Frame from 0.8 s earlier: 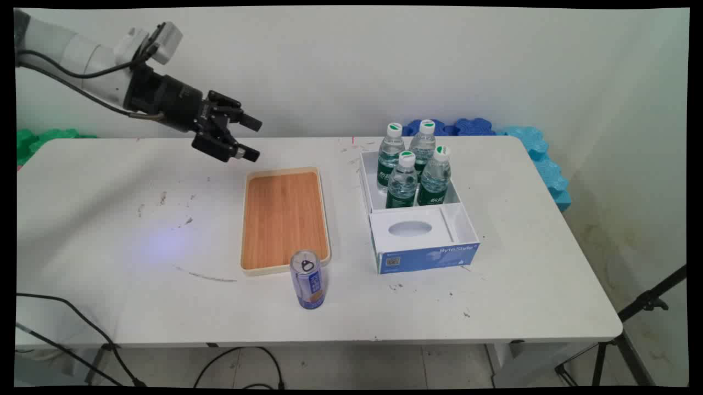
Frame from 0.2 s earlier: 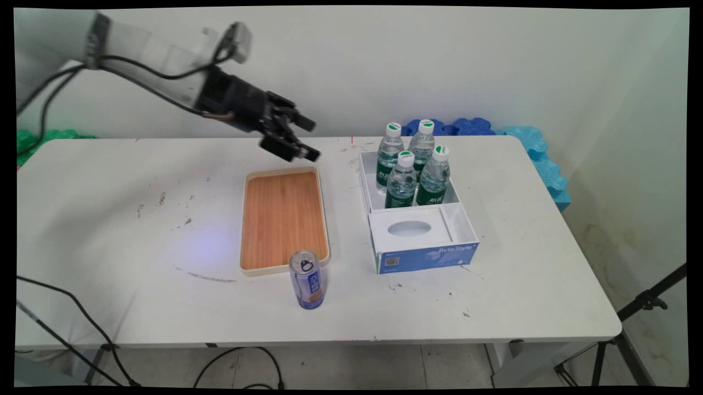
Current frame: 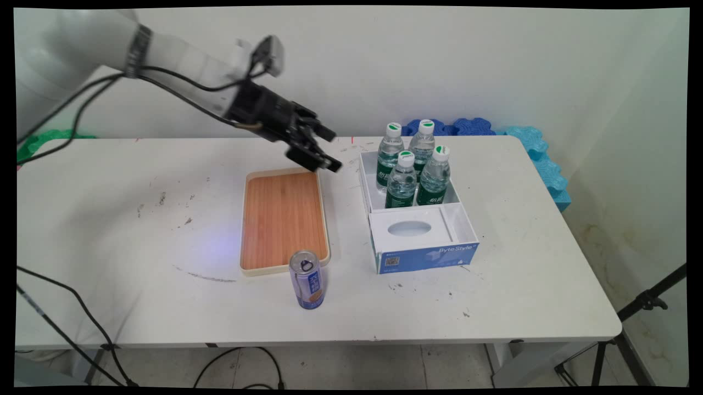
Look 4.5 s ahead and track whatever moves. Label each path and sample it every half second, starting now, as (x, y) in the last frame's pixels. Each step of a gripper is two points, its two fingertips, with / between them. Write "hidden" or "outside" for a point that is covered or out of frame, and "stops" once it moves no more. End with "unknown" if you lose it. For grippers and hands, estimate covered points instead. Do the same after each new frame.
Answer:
water bottle with green label: (401, 190) (401, 190) (401, 190) (400, 185) (400, 181) (381, 175) (326, 167) (286, 184) (288, 205) (300, 214)
black robot gripper: (339, 168)/(334, 137) (375, 187)/(367, 157) (394, 198)/(391, 170) (399, 194)/(396, 169) (404, 191)/(401, 168) (388, 185)/(385, 163) (330, 175)/(328, 151) (289, 194)/(289, 167) (291, 214)/(292, 186) (303, 223)/(304, 196)

